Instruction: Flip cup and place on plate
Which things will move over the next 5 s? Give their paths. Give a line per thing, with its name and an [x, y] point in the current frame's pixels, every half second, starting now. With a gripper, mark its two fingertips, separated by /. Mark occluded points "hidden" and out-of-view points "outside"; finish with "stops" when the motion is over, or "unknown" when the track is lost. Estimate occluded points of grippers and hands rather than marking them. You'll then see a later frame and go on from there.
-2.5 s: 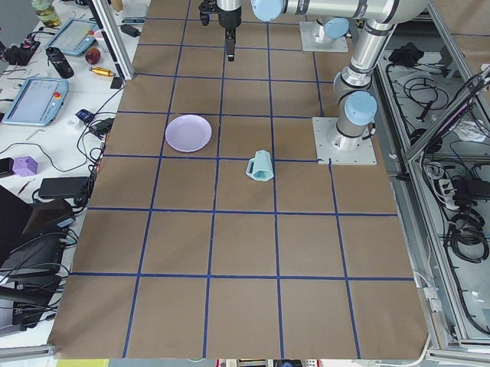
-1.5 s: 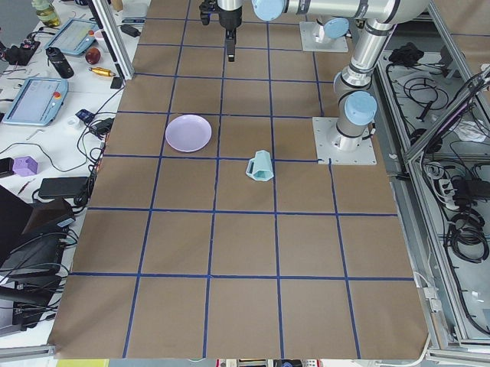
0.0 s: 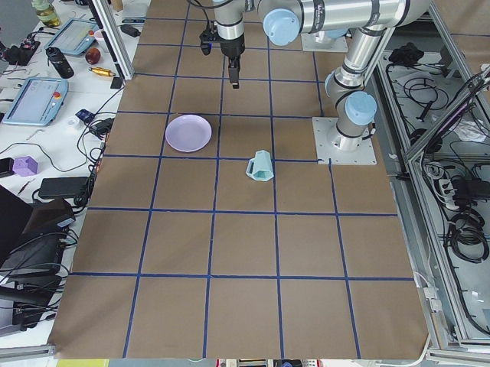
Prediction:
black robot gripper: [236, 88]/[234, 83] [242, 120]/[239, 115] [252, 151]/[250, 142] [257, 167]/[256, 157] [258, 170]/[257, 160] [259, 173]/[258, 164] [258, 172]/[258, 164] [258, 171]/[258, 165] [253, 160]/[253, 155] [247, 148]/[247, 143] [233, 134]/[234, 130]

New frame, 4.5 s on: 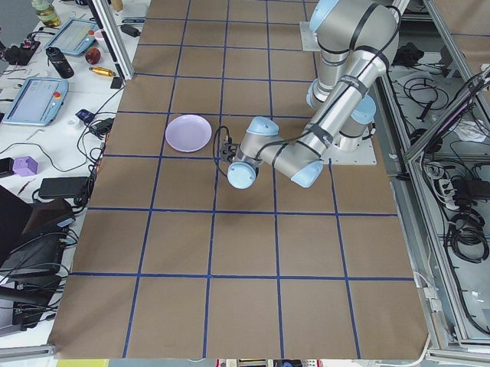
mint green faceted cup: hidden hidden hidden [203, 112] [192, 120] [188, 126] stops
black robot gripper: [247, 147]/[247, 142] [232, 133]/[233, 129] [217, 118]/[220, 115] [203, 110]/[207, 107] [191, 118]/[195, 115] [187, 124]/[191, 120] [187, 126]/[192, 122] [189, 125]/[200, 117] [196, 107]/[211, 93] [219, 76]/[224, 68] [233, 57]/[233, 52]

